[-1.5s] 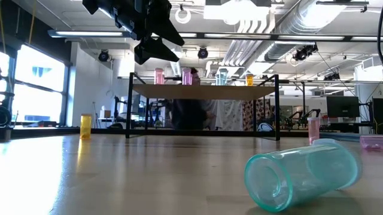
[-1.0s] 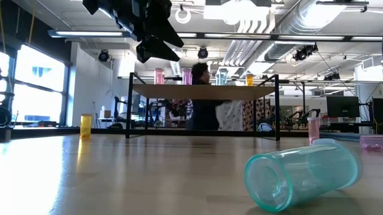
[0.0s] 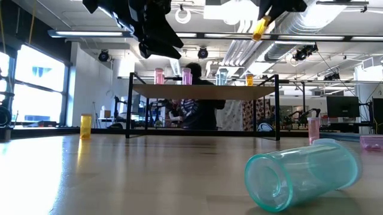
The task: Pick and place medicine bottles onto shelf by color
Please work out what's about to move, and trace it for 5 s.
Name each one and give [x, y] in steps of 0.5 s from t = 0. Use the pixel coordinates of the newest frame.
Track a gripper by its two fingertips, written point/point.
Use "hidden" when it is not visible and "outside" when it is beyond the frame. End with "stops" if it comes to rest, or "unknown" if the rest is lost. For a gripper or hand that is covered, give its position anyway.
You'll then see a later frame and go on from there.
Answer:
orange pill bottle: [261, 29] [261, 47] [261, 66] [258, 68] [255, 69] [255, 71] [255, 74] [255, 76] stops
robot's left gripper: [181, 58]/[184, 49] [180, 59]/[184, 52] [179, 60]/[184, 52] [179, 60]/[184, 53] [178, 61]/[184, 53] [177, 63]/[181, 56] stops
robot's right gripper: [260, 22]/[265, 27] [263, 46]/[267, 49] [260, 62]/[263, 64] [256, 54]/[259, 56] [253, 63]/[256, 65] [254, 67]/[257, 69] [253, 70]/[256, 72] [255, 71]/[257, 73] [254, 72]/[257, 74] stops

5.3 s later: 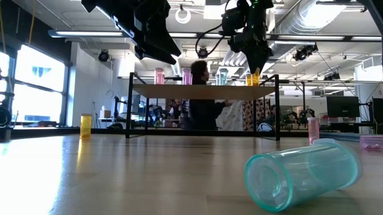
robot's left gripper: [176, 63]/[181, 57] [176, 63]/[181, 57] [177, 63]/[181, 57] [178, 62]/[181, 55] [178, 51]/[181, 36] [180, 9]/outside outside outside outside [239, 42]/outside [299, 106]/[372, 67]
robot's right gripper: [253, 74]/[258, 76] [250, 64]/[254, 66] [254, 28]/[259, 33] [273, 10]/[281, 15] [285, 20]/[296, 27] [284, 16]/[294, 24] outside/[299, 5] [322, 16]/[334, 23] [324, 29]/[337, 34] [317, 35]/[329, 39] [311, 38]/[322, 42]

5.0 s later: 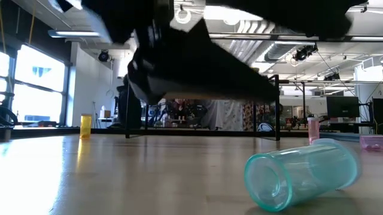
teal pill bottle: [303, 174] [310, 171] [301, 166] [305, 142] [314, 109] hidden hidden hidden hidden hidden hidden
robot's left gripper: [299, 106]/[372, 67] [280, 170]/[338, 180] [274, 183]/[301, 198] [278, 191]/[294, 200] [308, 76]/[325, 64] outside outside outside outside outside outside
robot's right gripper: [311, 38]/[322, 42] [310, 39]/[321, 42] [309, 39]/[321, 42] [306, 30]/[316, 35] outside outside outside outside outside outside outside

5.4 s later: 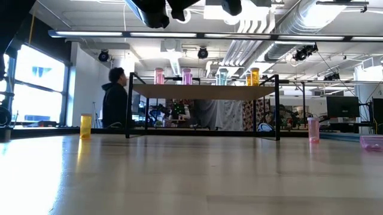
teal pill bottle: hidden hidden hidden hidden [263, 8] [254, 27] [244, 47] [235, 60] [225, 70] [224, 75] [223, 75]
robot's left gripper: outside outside outside [240, 4]/outside outside [203, 10]/outside [185, 21]/[189, 10] stops
robot's right gripper: outside outside outside outside [253, 11]/[259, 15] [235, 30]/[240, 35] [231, 41]/[235, 48] [234, 46]/[238, 50] [219, 60]/[223, 62] [218, 68]/[223, 69] [218, 70]/[223, 71]

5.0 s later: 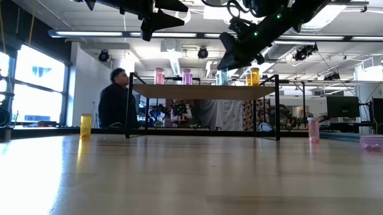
robot's left gripper: [185, 23]/[188, 12] [185, 23]/[188, 12] [185, 23]/[188, 12] [185, 23]/[188, 12] [185, 23]/[188, 12] [185, 23]/[188, 12] [184, 23]/[188, 12] [159, 46]/[163, 38] [122, 57]/[128, 50] [101, 89]/[109, 84] [94, 112]/[106, 109]
robot's right gripper: [218, 70]/[223, 71] [218, 71]/[223, 72] [219, 72]/[226, 74] [219, 70]/[226, 71] [220, 70]/[227, 72] [218, 69]/[225, 70] [219, 61]/[227, 63] [226, 38]/[233, 42] [233, 25]/[238, 29] [236, 19]/[241, 24] [238, 23]/[243, 27]

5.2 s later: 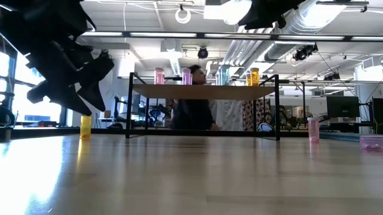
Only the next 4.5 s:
orange pill bottle: [86, 127] [86, 127] [86, 127] [86, 127] [85, 127] [85, 127] [88, 123] [101, 95] [127, 43] [141, 12]
robot's left gripper: [93, 114]/[106, 111] [81, 113]/[93, 110] [81, 115]/[93, 116] [79, 122]/[92, 124] [83, 125]/[95, 128] [85, 127]/[91, 128] [89, 128]/[95, 129] [109, 103]/[113, 101] [139, 49]/[139, 43] [152, 18]/[151, 12]
robot's right gripper: [239, 25]/[244, 28] [245, 33]/[251, 34] [250, 38]/[256, 38] [250, 38]/[256, 38] [250, 38]/[256, 38] [250, 38]/[256, 38] [250, 39]/[256, 39] [250, 39]/[256, 39] [235, 22]/[239, 29] [218, 5]/[221, 20]

